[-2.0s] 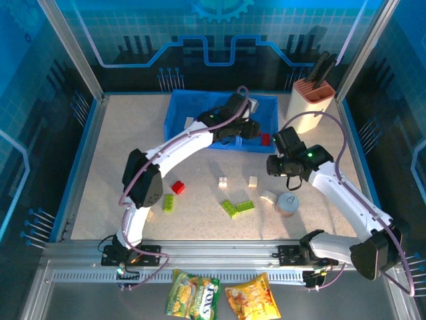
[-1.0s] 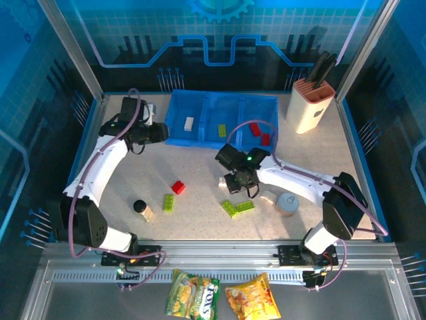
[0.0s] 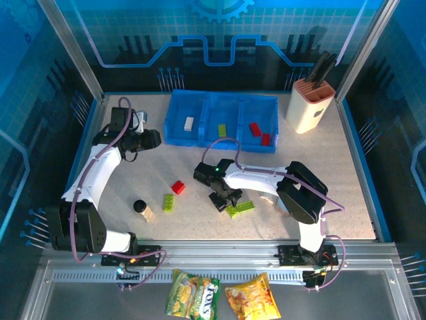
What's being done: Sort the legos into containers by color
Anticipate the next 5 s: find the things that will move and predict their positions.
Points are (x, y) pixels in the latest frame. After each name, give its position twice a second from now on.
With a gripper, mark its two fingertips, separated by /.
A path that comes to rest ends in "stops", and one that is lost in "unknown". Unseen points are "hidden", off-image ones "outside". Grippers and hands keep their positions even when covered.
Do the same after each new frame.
lime green lego brick: (230, 209) (230, 209) (230, 209) (229, 209) (225, 200) (223, 172) (220, 148) (215, 135) stops
robot's right gripper: (223, 207)/(232, 200) (224, 209)/(233, 202) (225, 211)/(234, 206) (228, 214)/(235, 209) (222, 204)/(229, 200) (221, 176)/(227, 174) (217, 147)/(223, 147) (212, 135)/(218, 134) (211, 135)/(216, 135) (210, 136)/(218, 136) (211, 128)/(219, 127)

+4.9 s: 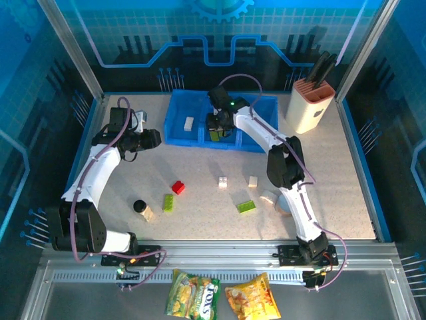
robot's left gripper: (149, 141)/(158, 139) (151, 141)/(161, 139) (175, 150)/(185, 149) (199, 165)/(210, 164) (211, 171)/(225, 171) (218, 179)/(232, 180) (217, 181)/(229, 183) (217, 183)/(227, 185) (218, 183)/(226, 185) (212, 176)/(219, 177) (190, 158)/(198, 158)
robot's right gripper: (210, 128)/(218, 128) (218, 139)/(227, 138) (235, 153)/(244, 152) (251, 156)/(260, 156) (255, 154)/(264, 153) (255, 153)/(264, 153) (256, 154)/(265, 154) stops

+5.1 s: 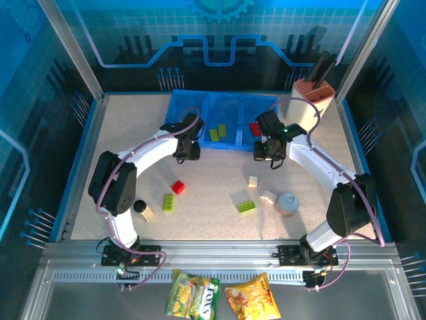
robot's left gripper: (186, 156)/(193, 156) (179, 130)/(187, 130) (180, 125)/(187, 125) (176, 130)/(183, 130) (176, 134)/(184, 134) (176, 134)/(185, 134) (175, 129)/(183, 129) (158, 134)/(168, 133) (137, 144)/(147, 140) (130, 142)/(140, 138) (131, 140)/(141, 137)
robot's right gripper: (258, 156)/(267, 156) (260, 156)/(269, 156) (262, 156)/(270, 156) (261, 157)/(269, 157) (260, 157)/(268, 157) (261, 157)/(269, 157) (255, 162)/(264, 161) (234, 169)/(241, 166) (196, 181)/(203, 176) (173, 186)/(182, 178) (172, 192)/(183, 181)

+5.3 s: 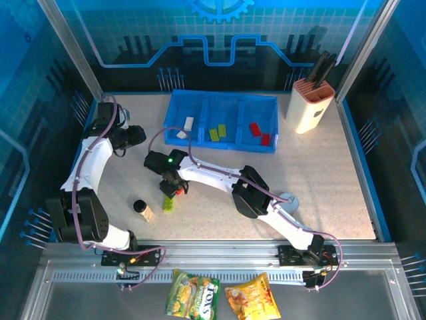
small red lego brick: (178, 189) (187, 182) (197, 176) (207, 169) (234, 160) (253, 148) (254, 137) stops
robot's left gripper: (132, 140)/(142, 137) (133, 140)/(142, 137) (133, 140)/(142, 137) (133, 140)/(142, 137) (133, 140)/(142, 137) (133, 140)/(142, 137) (134, 141)/(143, 138) (134, 142)/(143, 138) (134, 142)/(143, 138) (134, 142)/(143, 138) (144, 145)/(154, 143)
robot's right gripper: (172, 193)/(183, 182) (174, 192)/(182, 184) (178, 189)/(186, 182) (203, 170)/(212, 165) (232, 160)/(241, 157) (251, 148)/(261, 146) (251, 136)/(261, 135) (249, 136)/(258, 135) (248, 137)/(259, 136) (249, 131)/(260, 131) (248, 139)/(260, 138)

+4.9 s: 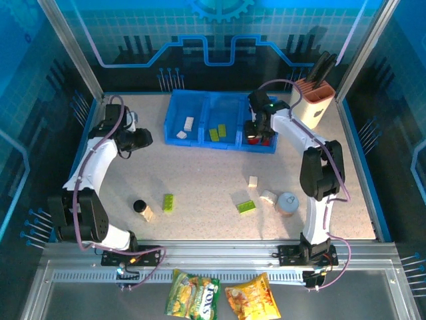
lime green lego brick: (168, 203) (168, 203) (168, 203) (168, 203) (168, 203) (168, 203) (169, 201) (177, 189) (195, 166) (208, 151) (221, 136)
robot's left gripper: (140, 143)/(149, 140) (158, 155)/(168, 152) (163, 189)/(176, 188) (163, 201)/(176, 200) (164, 201)/(175, 201) (165, 203)/(174, 202) (165, 202)/(173, 202) (172, 188)/(180, 188) (191, 165)/(198, 165) (210, 140)/(217, 140) (224, 128)/(230, 128)
robot's right gripper: (249, 136)/(260, 135) (248, 148)/(260, 147) (249, 151)/(260, 149) (249, 150)/(260, 148) (249, 150)/(261, 148) (250, 149)/(261, 148) (250, 149)/(261, 147) (249, 150)/(260, 148) (248, 158)/(259, 156) (252, 162)/(263, 160) (256, 164)/(267, 162)

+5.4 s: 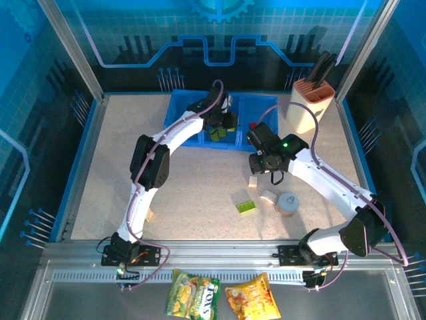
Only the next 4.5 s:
robot's left gripper: (229, 123)/(234, 123) (228, 126)/(234, 126) (226, 127)/(235, 127) (224, 121)/(233, 121) (205, 133)/(214, 133) (168, 135)/(178, 133) (155, 145)/(166, 144) stops
robot's right gripper: (256, 166)/(268, 163) (257, 166)/(268, 164) (257, 166)/(268, 164) (255, 166)/(267, 164) (253, 173)/(264, 171) (248, 176)/(260, 176) (247, 180)/(259, 181) (246, 180)/(257, 181) (247, 179)/(258, 181) (250, 180)/(261, 181)

